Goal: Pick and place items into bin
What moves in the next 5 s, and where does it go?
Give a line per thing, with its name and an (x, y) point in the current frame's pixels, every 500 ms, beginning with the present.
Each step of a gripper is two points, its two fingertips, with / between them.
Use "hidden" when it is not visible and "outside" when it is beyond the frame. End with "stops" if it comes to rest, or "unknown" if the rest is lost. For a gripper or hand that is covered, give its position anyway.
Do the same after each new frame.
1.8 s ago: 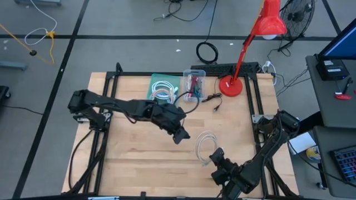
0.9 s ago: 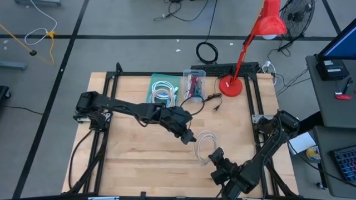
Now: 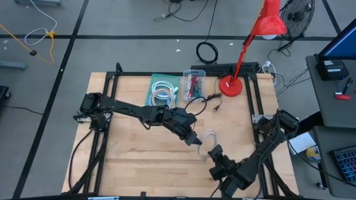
coiled white cable: (207, 145) (206, 145) (205, 144) (203, 143) (202, 143) (196, 136) (179, 104) (168, 85) (167, 86) (165, 88) (164, 90)
robot's left gripper: (200, 143)/(202, 144) (199, 141)/(200, 142) (199, 138)/(201, 140) (198, 136)/(200, 138) (200, 141)/(201, 141) (195, 134)/(195, 134) (175, 94)/(175, 95) (165, 76)/(165, 76) (170, 78)/(170, 78) (164, 77)/(164, 77) (161, 82)/(161, 82)
robot's right gripper: (209, 152)/(209, 151) (208, 153)/(207, 152) (207, 151)/(207, 150) (207, 151)/(206, 150) (206, 151)/(205, 150) (204, 156)/(203, 153) (201, 172)/(200, 166) (199, 175)/(198, 169) (201, 179)/(200, 172) (203, 180)/(201, 174) (203, 181)/(202, 174)

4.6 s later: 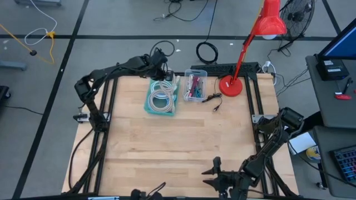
robot's left gripper: (163, 78)/(163, 78) (160, 84)/(160, 84) (160, 85)/(160, 85) (151, 88)/(153, 88) (150, 85)/(157, 87) (148, 80)/(155, 84) (139, 120)/(139, 121) (148, 127)/(148, 127) (157, 117)/(157, 117) (164, 112)/(164, 112) (169, 106)/(169, 106)

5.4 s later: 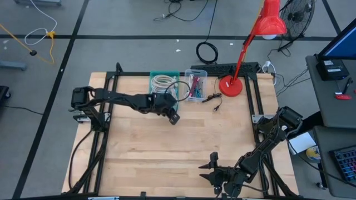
robot's left gripper: (176, 111)/(176, 111) (186, 108)/(186, 108) (191, 112)/(191, 112) (198, 103)/(198, 103) (200, 99)/(200, 99) (198, 103)/(198, 103) (200, 99)/(200, 99) (201, 101)/(201, 101) (194, 111)/(194, 111) (160, 122)/(160, 122) (157, 111)/(157, 111)

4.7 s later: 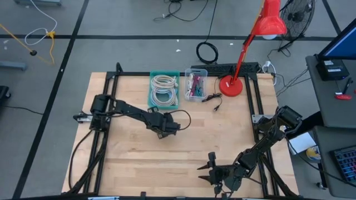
robot's left gripper: (156, 119)/(156, 119) (160, 110)/(160, 110) (160, 108)/(160, 108) (161, 107)/(161, 107) (164, 119)/(164, 119) (165, 142)/(165, 142) (152, 138)/(152, 138) (152, 137)/(152, 137) (156, 143)/(156, 143) (156, 146)/(156, 146) (156, 146)/(156, 146)
robot's right gripper: (198, 176)/(197, 170) (198, 176)/(197, 170) (198, 176)/(197, 170) (198, 176)/(197, 170) (198, 176)/(197, 170) (197, 176)/(196, 169) (200, 143)/(200, 141) (222, 127)/(222, 127) (222, 129)/(222, 129) (221, 121)/(221, 121) (221, 117)/(221, 117)

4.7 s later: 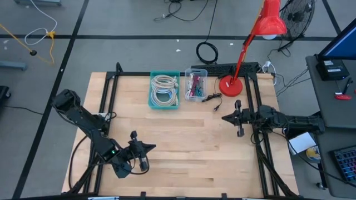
robot's left gripper: (156, 146)/(156, 146) (156, 146)/(156, 146) (151, 136)/(151, 136) (150, 129)/(150, 129) (153, 115)/(153, 115) (151, 117)/(151, 117) (145, 116)/(145, 116) (140, 117)/(140, 117) stops

